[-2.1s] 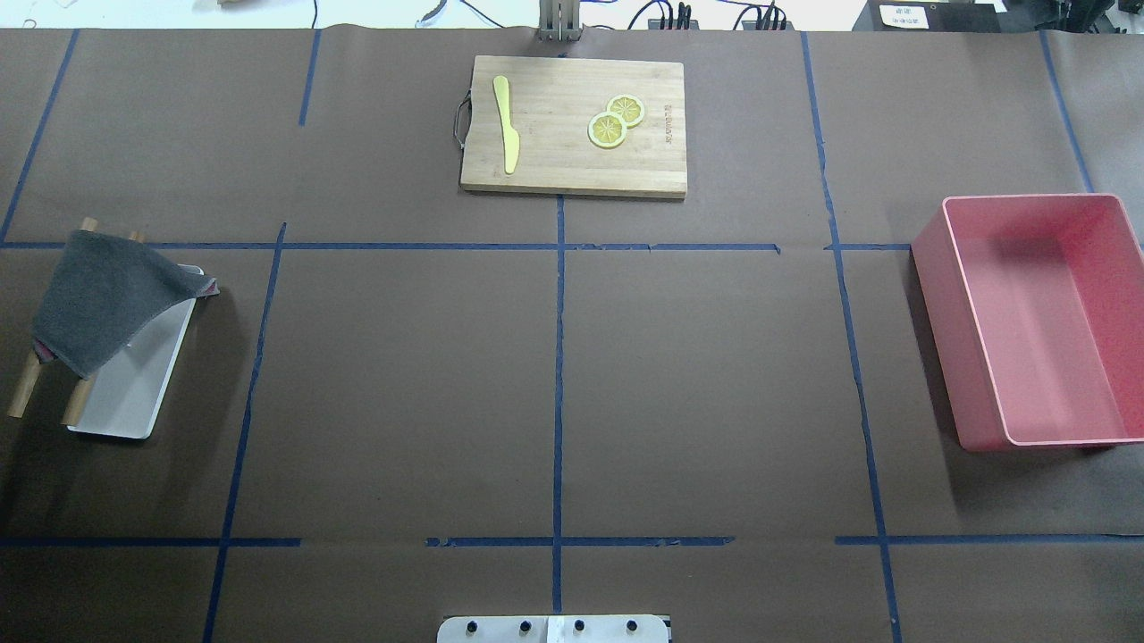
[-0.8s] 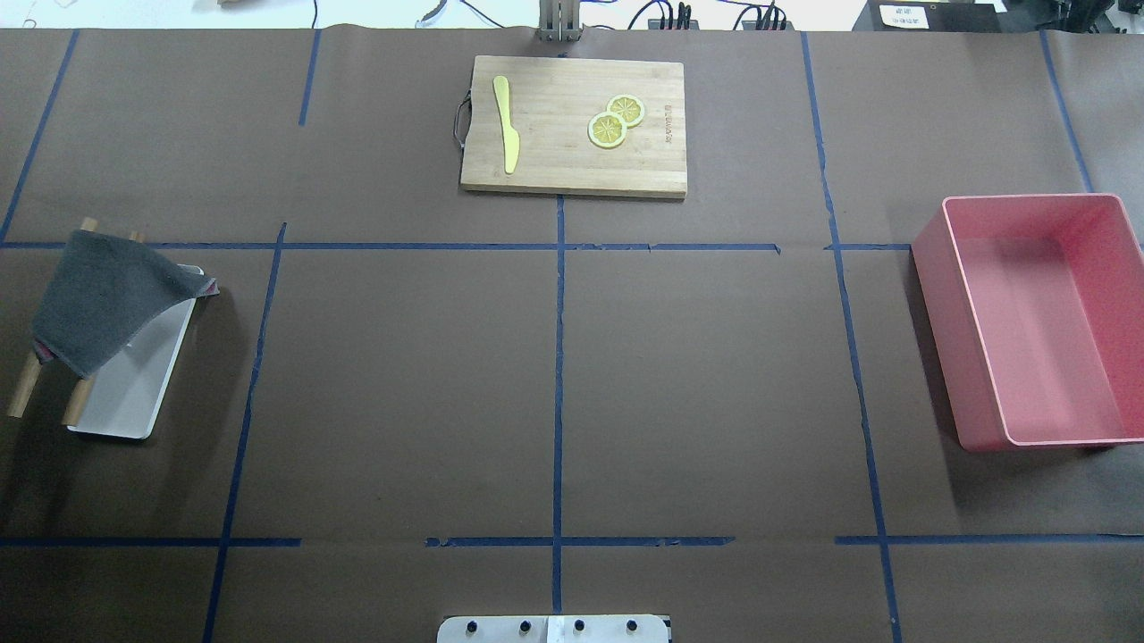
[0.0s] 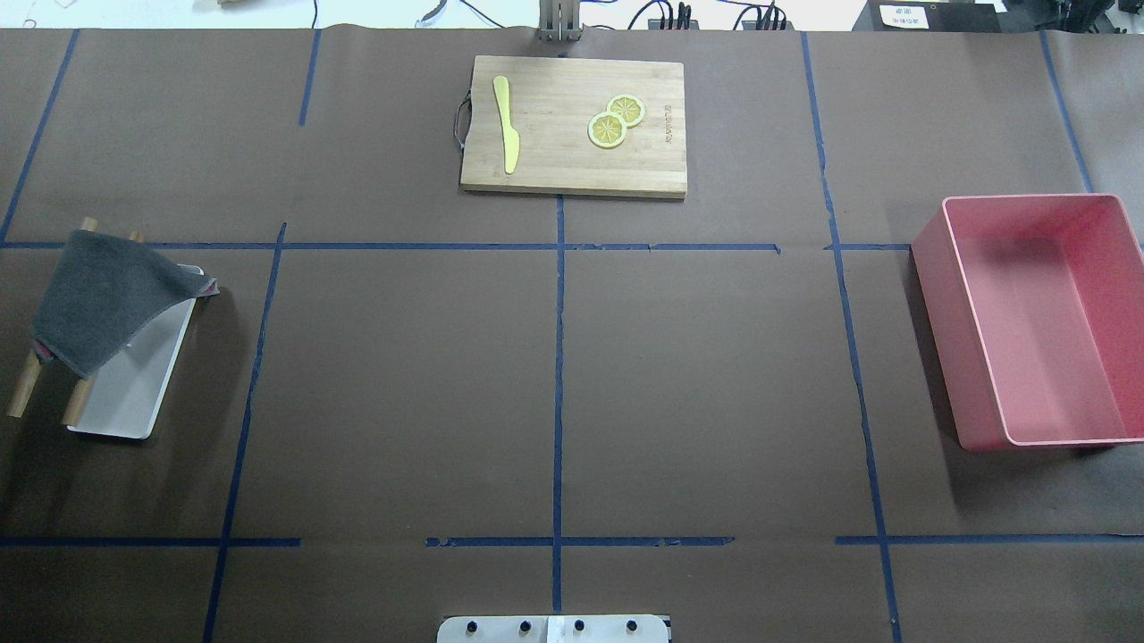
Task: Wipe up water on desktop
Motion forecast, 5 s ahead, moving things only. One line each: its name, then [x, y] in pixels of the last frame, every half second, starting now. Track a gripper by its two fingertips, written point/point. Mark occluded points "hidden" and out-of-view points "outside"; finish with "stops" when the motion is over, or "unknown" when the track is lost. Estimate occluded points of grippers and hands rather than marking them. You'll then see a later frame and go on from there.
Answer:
gray and pink cloth: [111, 296] [111, 296] [111, 296] [111, 296] [112, 295] [112, 287] [123, 269] [256, 240] [368, 267] [508, 325] [580, 339]
robot's left gripper: outside [16, 282]/[78, 283] [62, 284]/[103, 284] [68, 284]/[101, 284] [80, 283]/[95, 283] [85, 276]/[88, 276] [99, 250]/[102, 250] [235, 215]/[238, 214] [412, 252]/[414, 251] [528, 296]/[530, 294] [578, 300]/[580, 298]
robot's right gripper: outside outside outside outside outside outside [1134, 265]/outside [1008, 251]/[1061, 239] [838, 263]/[895, 249] [705, 319]/[766, 297] [640, 347]/[702, 321]

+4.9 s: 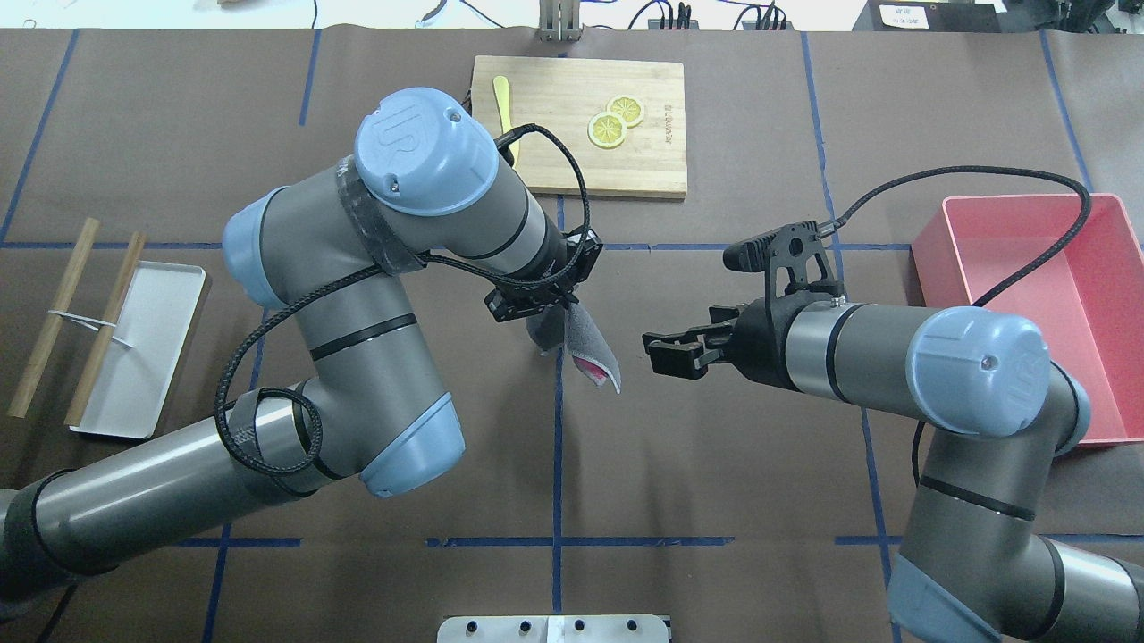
gray and pink cloth: [576, 339] [601, 337] [612, 345] [619, 351] [622, 350] [624, 341] [674, 354] [746, 381] [801, 407] [730, 419] [692, 425]
robot's left gripper: [572, 300]/[574, 298] [599, 300]/[602, 298] [616, 309]/[618, 307] [630, 318]/[632, 316] [632, 320]/[635, 317] [621, 325]/[644, 306] [538, 285]/[590, 245] [425, 236]/[477, 202] [352, 197]/[405, 166] [315, 176]/[368, 143] [233, 167]/[297, 135]
robot's right gripper: [648, 343]/[710, 318] [604, 362]/[668, 330] [593, 362]/[658, 326] [591, 366]/[651, 333] [616, 349]/[630, 341] [631, 346]/[635, 344] [682, 361]/[686, 361] [817, 382]/[822, 382] [787, 402]/[791, 401] [630, 406]/[634, 407] [706, 387]/[710, 387]

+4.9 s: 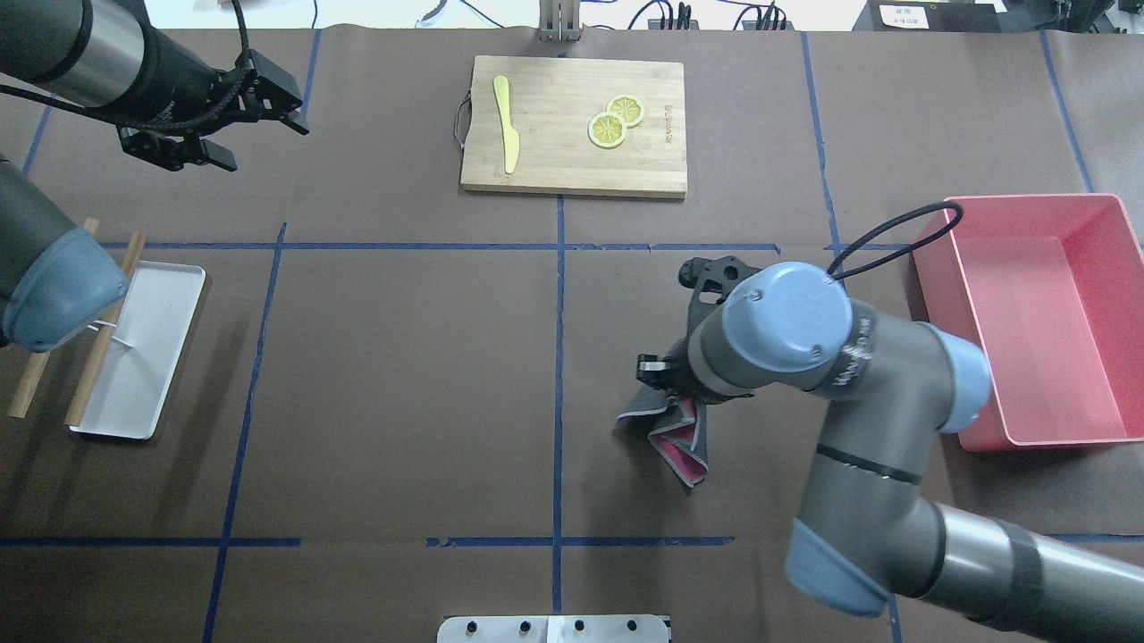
gray and pink cloth: [669, 429] [826, 403] [750, 403] [659, 433] [681, 419] [871, 337] [1058, 277] [1058, 299] [1057, 321] [1056, 343] [1051, 343]
robot's left gripper: [246, 167]/[309, 134] [177, 177]/[250, 151] [128, 179]/[203, 156] [79, 190]/[156, 172] [59, 201]/[137, 182] [52, 204]/[130, 188] [50, 206]/[129, 189] [47, 208]/[126, 192] [45, 210]/[124, 193] stops
robot's right gripper: [678, 391]/[682, 392] [851, 372]/[855, 373] [741, 375]/[745, 375] [639, 402]/[643, 402] [733, 373]/[737, 374] [894, 294]/[898, 295] [1084, 261]/[1089, 261] outside [1133, 293]/[1137, 293] [1099, 315]/[1122, 313] [1077, 299]/outside

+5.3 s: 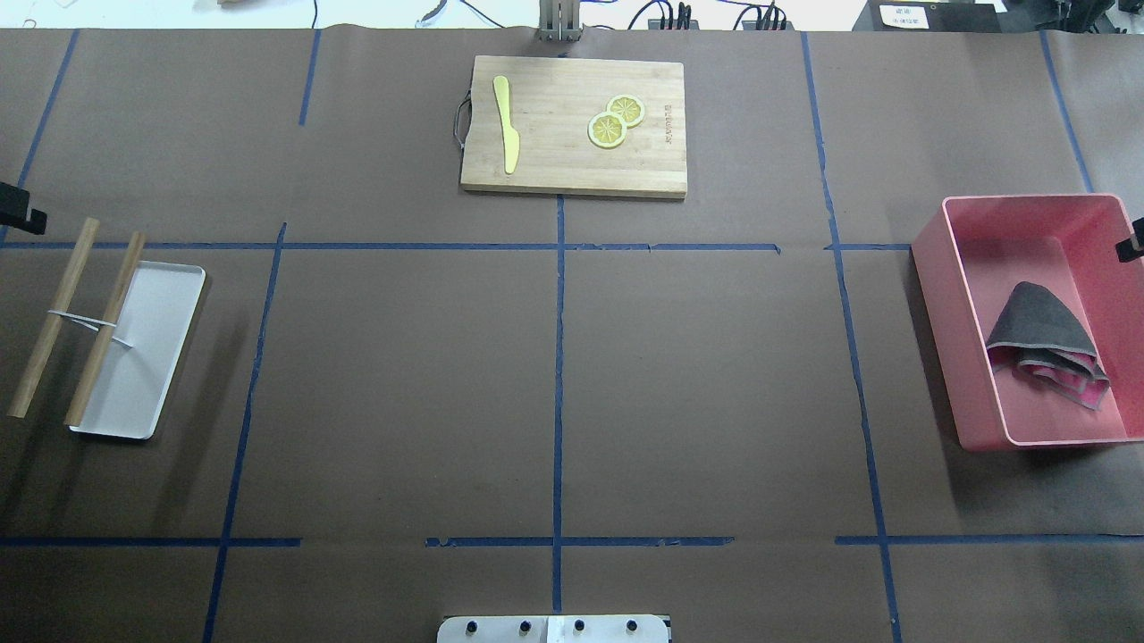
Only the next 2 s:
robot's left gripper: outside/[51, 231] outside outside outside outside
robot's right gripper: [1131, 255]/outside outside outside outside outside

